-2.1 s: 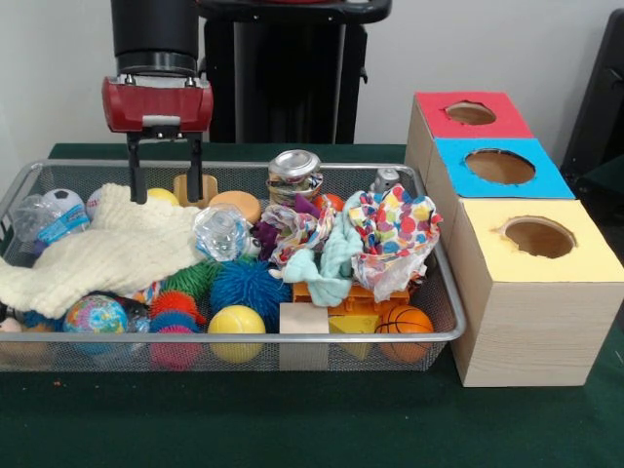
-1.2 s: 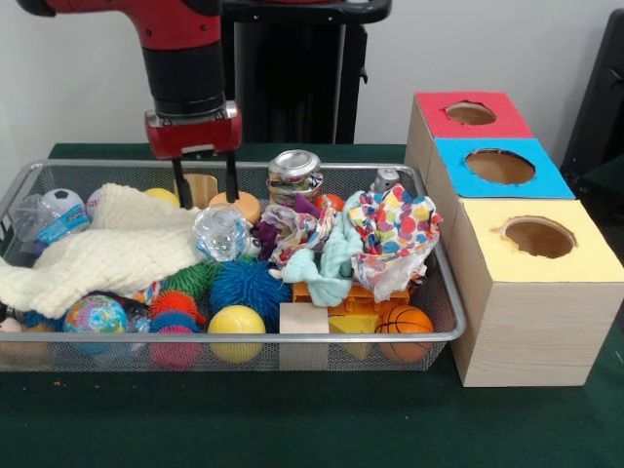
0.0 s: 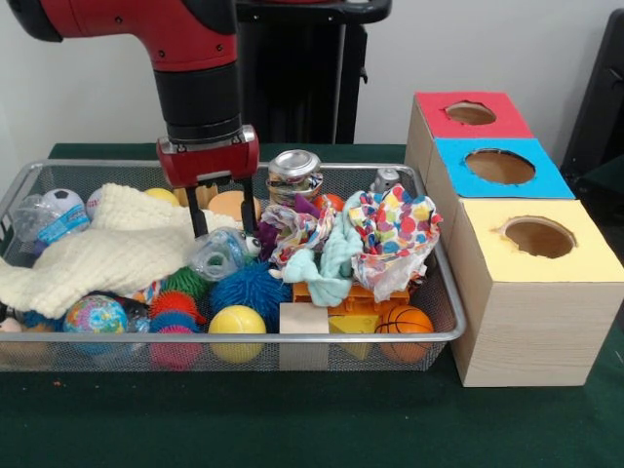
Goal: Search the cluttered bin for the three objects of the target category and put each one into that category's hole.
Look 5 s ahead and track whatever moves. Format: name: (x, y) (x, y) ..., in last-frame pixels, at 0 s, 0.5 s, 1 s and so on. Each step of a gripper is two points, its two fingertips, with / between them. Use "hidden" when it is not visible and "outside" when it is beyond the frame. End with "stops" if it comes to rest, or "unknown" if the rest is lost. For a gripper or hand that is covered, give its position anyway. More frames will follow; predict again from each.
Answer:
crushed clear plastic bottle: (219, 254) (206, 269) (202, 272) (197, 277) (192, 277) (184, 280) (182, 284) (184, 286) stops
gripper: (241, 235)/(206, 242) (231, 240)/(195, 247) (219, 252)/(184, 258) (218, 273)/(184, 278) (215, 274)/(181, 279) (200, 280)/(165, 285) (207, 290)/(172, 295) (209, 294)/(173, 299) (211, 292)/(176, 297) (211, 294)/(176, 299) (207, 291)/(172, 295)

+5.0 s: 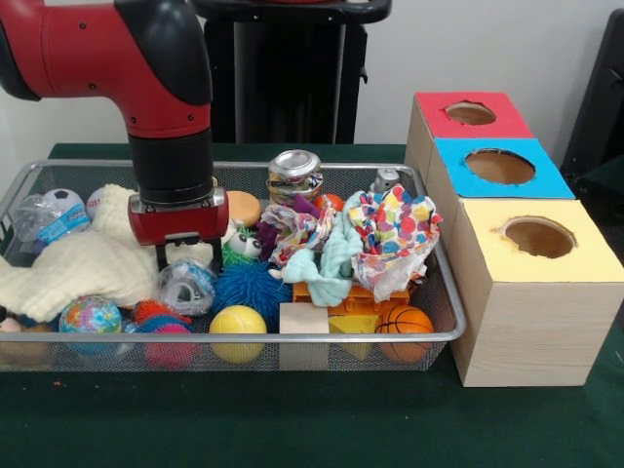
crushed clear plastic bottle: (186, 287) (192, 294) (193, 297) stops
gripper: (207, 290)/(171, 295) (199, 285)/(163, 289) (187, 280)/(149, 284) (167, 256)/(127, 258) (192, 234)/(152, 243) (240, 230)/(209, 249) (254, 247)/(229, 269) (247, 265)/(219, 287) (228, 272)/(198, 295) (216, 277)/(188, 299) (228, 280)/(202, 302)

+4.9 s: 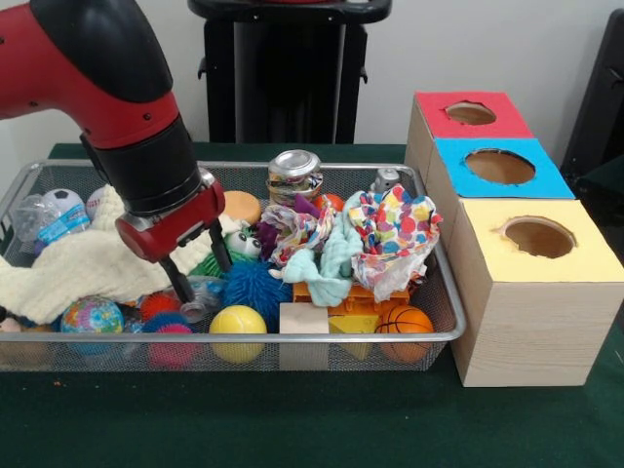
gripper: (221, 278)/(194, 301) (233, 288)/(207, 310) (239, 294)/(214, 316) (241, 295)/(219, 318) (237, 294)/(219, 318) (254, 276)/(241, 303) (250, 280)/(238, 306) (257, 276)/(246, 303) (238, 264)/(217, 290) (213, 282)/(179, 302) (176, 283)/(138, 294)

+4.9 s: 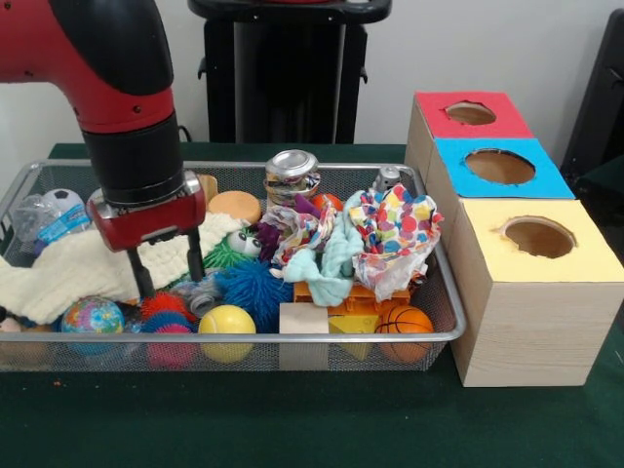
cream knitted cloth: (111, 254) (109, 246) (99, 229) (97, 227) (97, 232) (102, 238) stops
gripper: (180, 284)/(144, 296) (138, 258)/(101, 257) (123, 243)/(96, 229) (122, 247)/(102, 231) (124, 253)/(105, 237) (149, 264)/(129, 248) (172, 281)/(151, 267) (182, 293)/(160, 280) (200, 287)/(178, 274) (221, 284)/(200, 271) (211, 292)/(192, 280)

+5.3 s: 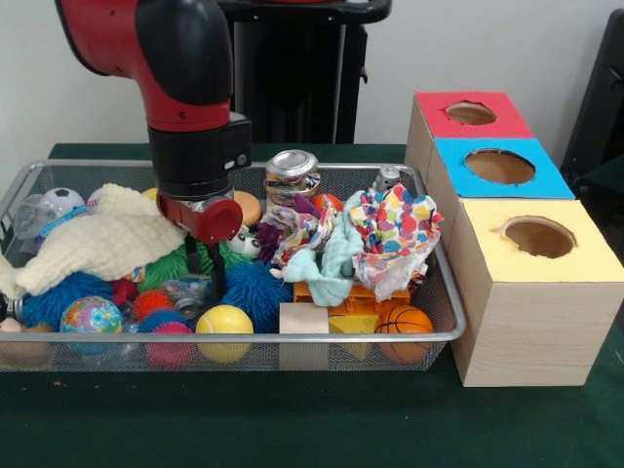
crushed clear plastic bottle: (190, 293) (189, 293) (183, 290) (185, 287) (192, 273) (185, 250) (179, 227) (195, 203) (225, 179) (273, 159) (338, 140)
gripper: (211, 293)/(192, 281) (211, 293)/(193, 280) (203, 284)/(200, 283) (204, 282)/(202, 281) (215, 264)/(212, 262) (205, 241)/(202, 240) (200, 215)/(200, 215) (202, 192)/(202, 192) (245, 165)/(245, 165) (289, 146)/(289, 146) (354, 125)/(354, 125)

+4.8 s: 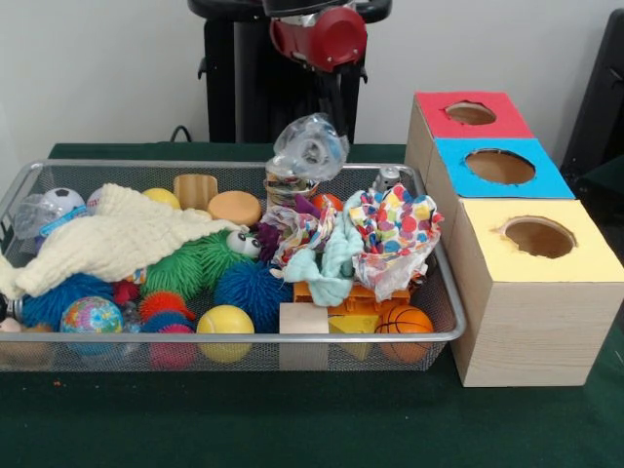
crushed clear plastic bottle: (309, 148) (381, 129) (469, 108) (516, 104) (529, 129) (492, 153) (492, 155) (492, 160) (491, 160) (490, 157) (466, 154)
gripper: (325, 134)/(325, 134) (399, 113)/(399, 113) (487, 93)/(487, 93) (538, 83)/(538, 83) (555, 111)/(555, 111) (510, 140)/(510, 140) (510, 144)/(510, 144) (509, 152)/(509, 152) (509, 152)/(509, 152) (487, 160)/(481, 149) (467, 154)/(462, 144)

